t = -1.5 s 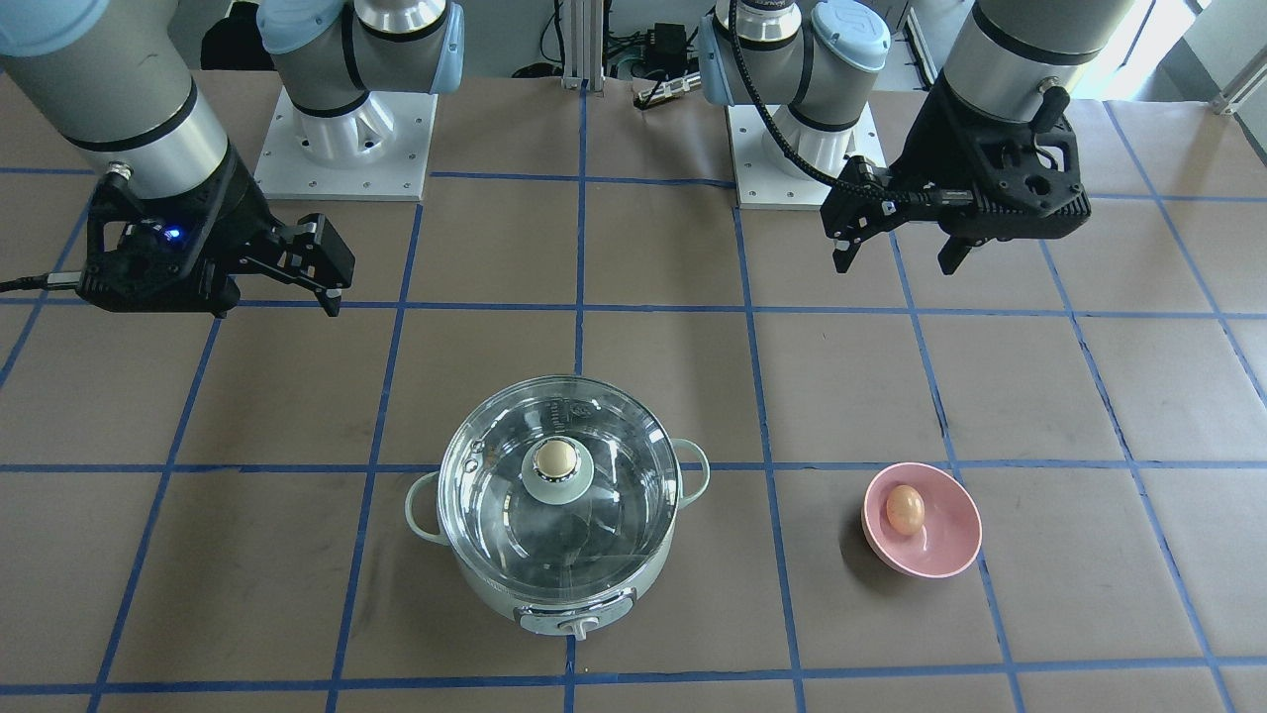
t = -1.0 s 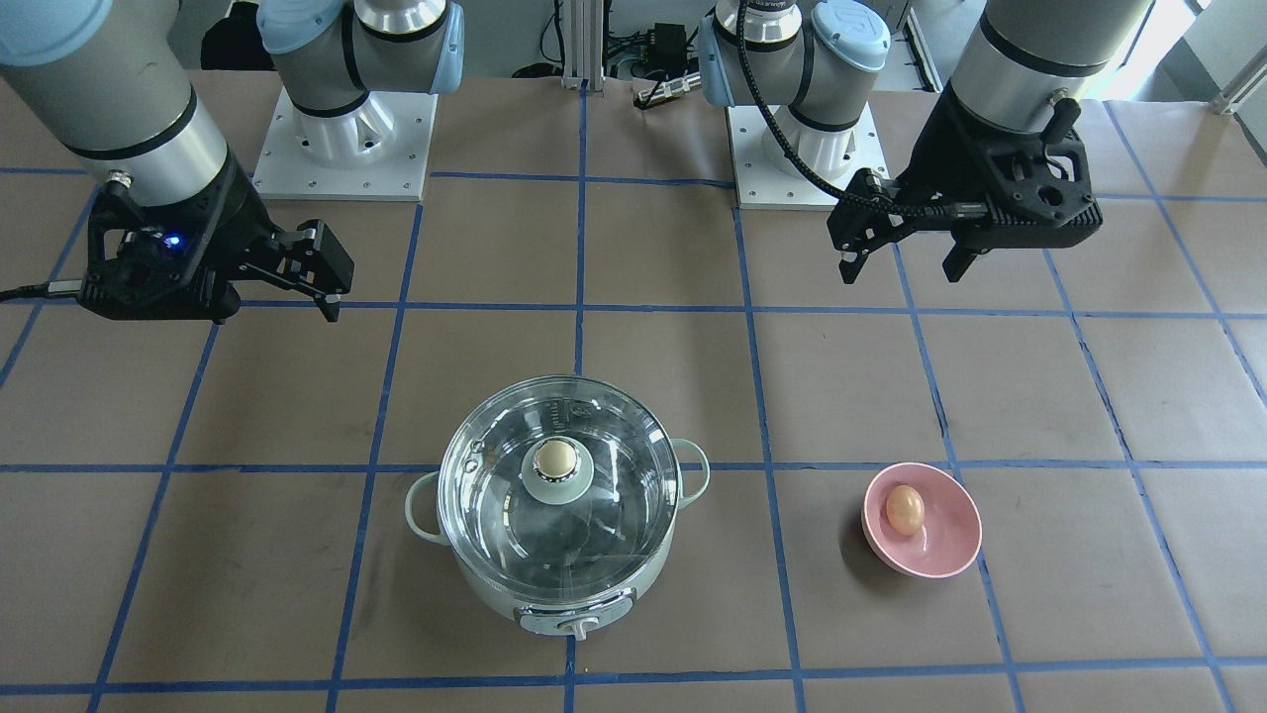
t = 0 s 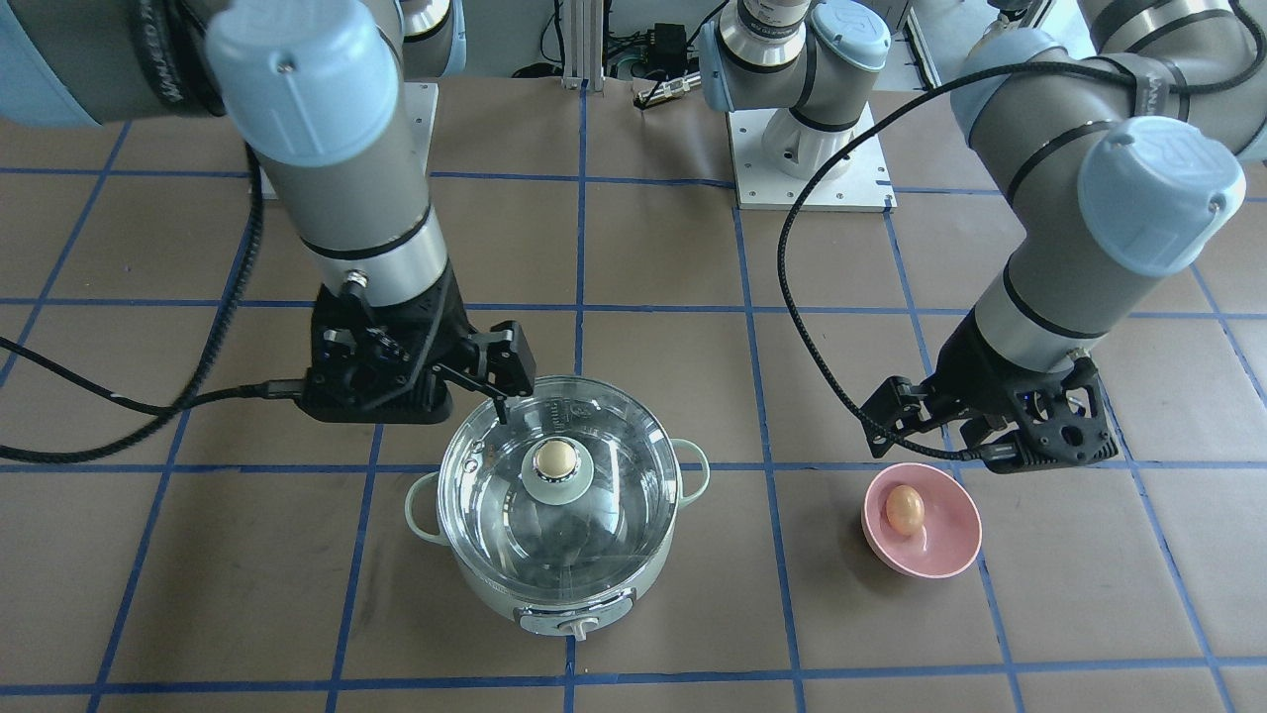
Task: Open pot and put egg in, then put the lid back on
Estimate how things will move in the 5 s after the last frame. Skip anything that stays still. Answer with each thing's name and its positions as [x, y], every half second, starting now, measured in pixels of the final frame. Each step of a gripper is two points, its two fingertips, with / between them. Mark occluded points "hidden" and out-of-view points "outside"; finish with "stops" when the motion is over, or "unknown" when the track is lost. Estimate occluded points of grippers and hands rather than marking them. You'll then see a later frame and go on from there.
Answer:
glass pot lid: [558, 489] [558, 489] [558, 489] [559, 489] [561, 488] [564, 487] [520, 480] [460, 470] [305, 456] [164, 444] [163, 444]
brown egg: [905, 509] [905, 509] [905, 509] [905, 510] [905, 512] [905, 514] [914, 511] [925, 506] [824, 458] [703, 416] [641, 432]
robot's left gripper: [963, 430]/[878, 441] [956, 478]/[872, 481] [992, 496]/[912, 499] [977, 519]/[902, 519] [950, 510]/[882, 510] [938, 508]/[884, 507] [928, 508]/[893, 508] [947, 488]/[910, 490] [878, 441]/[839, 445] [717, 411]/[675, 414] [651, 441]/[608, 441]
robot's right gripper: [503, 416]/[400, 415] [606, 455]/[515, 450] [606, 454]/[519, 449] [608, 460]/[521, 456] [608, 468]/[526, 465] [596, 463]/[548, 461] [577, 450]/[526, 451] [434, 429]/[378, 438] [232, 414]/[172, 429] [185, 412]/[125, 430] [184, 412]/[125, 431]

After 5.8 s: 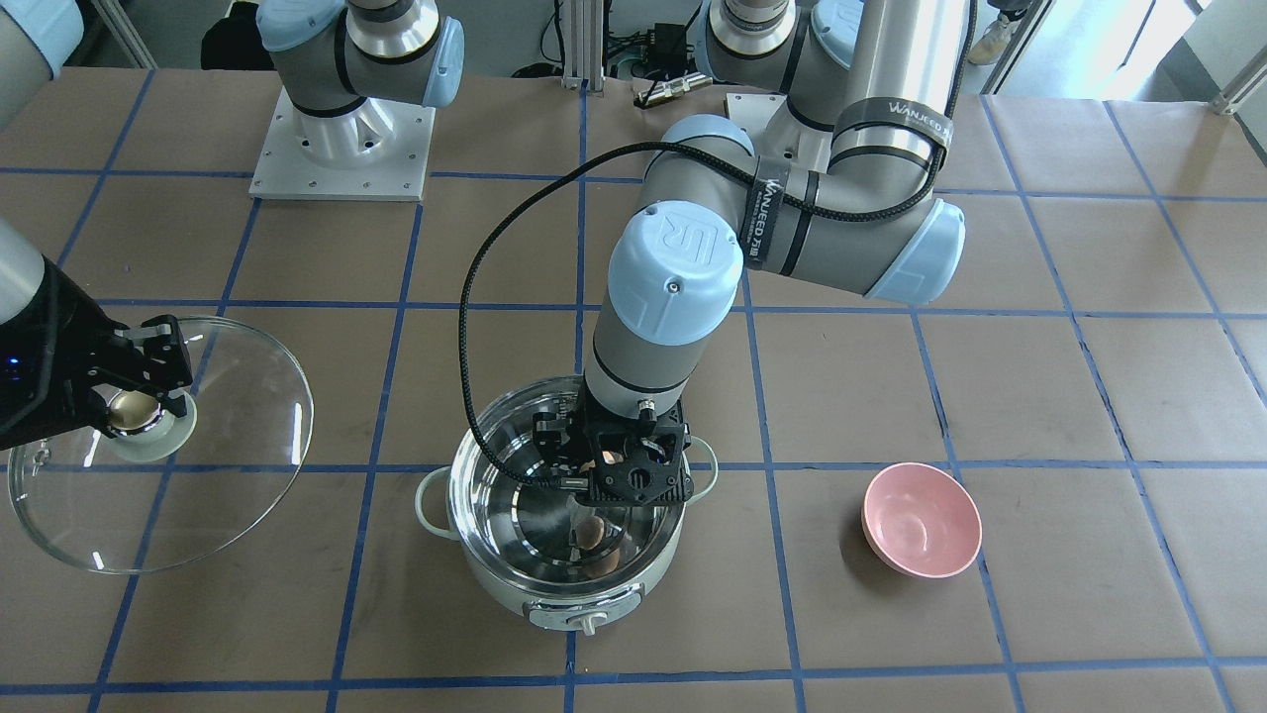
glass pot lid: [160, 444] [160, 444] [151, 444] [149, 444] [153, 444] [157, 444] [158, 444] [160, 444] [163, 444] [230, 445] [361, 446]
brown egg: hidden [592, 481] [577, 496] [569, 504] [566, 507] [564, 509] [564, 509] [556, 507] [539, 503] [525, 502] [513, 502]
robot's left gripper: [617, 477]/[576, 478] [612, 484]/[572, 485] [597, 491]/[558, 493] [590, 499]/[552, 503] [589, 501]/[551, 505] [587, 501]/[549, 504] [589, 501]/[547, 504] [603, 493]/[536, 500] [610, 475]/[529, 481] [674, 420]/[582, 417] [827, 299]/[726, 292]
robot's right gripper: [182, 412]/[123, 430] [183, 412]/[123, 430] [184, 411]/[124, 429] [165, 412]/[104, 431] [174, 413]/[113, 431] [181, 413]/[121, 430] [182, 413]/[122, 430] [184, 414]/[124, 431] [184, 414]/[124, 431] [224, 409]/[165, 423] [380, 406]/[324, 417]

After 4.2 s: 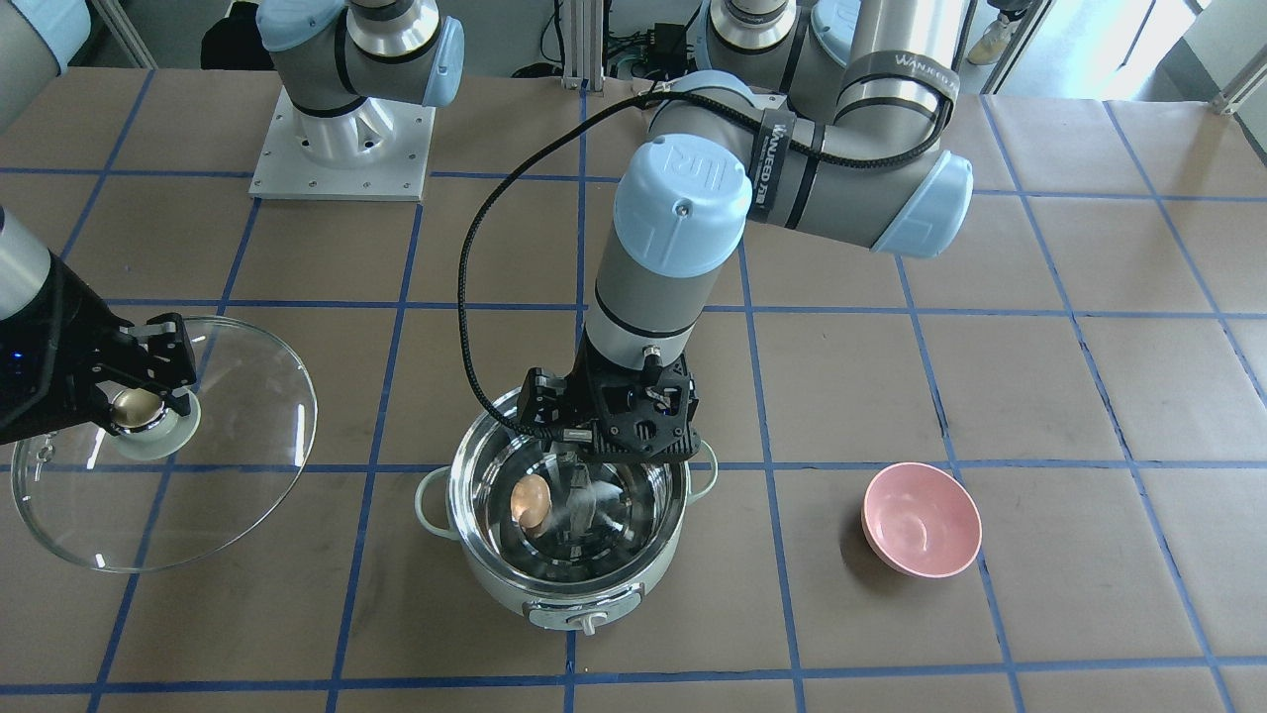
glass pot lid: [164, 444] [295, 445] [427, 447] [518, 458] [576, 468] [574, 471] [572, 473] [572, 472] [573, 474] stops
brown egg: [531, 501] [519, 502] [508, 503] stops
robot's left gripper: [632, 451]/[545, 452] [746, 364]/[648, 359] [880, 256]/[777, 245] [900, 231]/[796, 218] [893, 266]/[790, 251] [880, 270]/[779, 254] [875, 271]/[774, 254] [878, 257]/[773, 239] [864, 233]/[758, 214] [863, 256]/[757, 242] [943, 291]/[837, 291]
robot's right gripper: [187, 412]/[127, 429] [302, 409]/[244, 421] [463, 411]/[409, 420] [579, 428]/[529, 434] [608, 439]/[560, 444] [602, 444]/[555, 449] [598, 446]/[551, 451] [598, 448]/[552, 453] [598, 450]/[552, 456] stops

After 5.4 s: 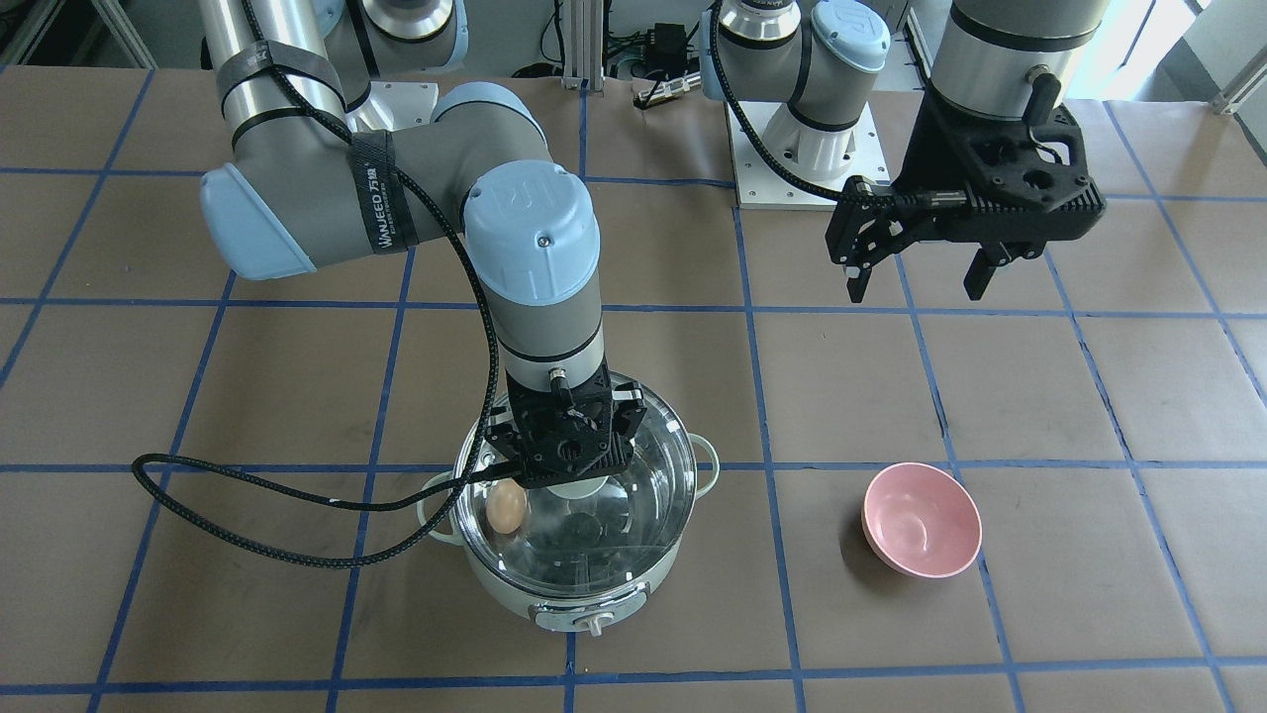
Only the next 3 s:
robot's left gripper: [963, 296]/[857, 300] [962, 265]/[856, 268] [950, 276]/[847, 279] [937, 302]/[836, 304] stops
robot's right gripper: [601, 457]/[554, 466] [599, 458]/[552, 466] [600, 465]/[551, 475] [605, 444]/[514, 461] [564, 446]/[469, 458] [502, 464]/[404, 471] [321, 417]/[209, 418]

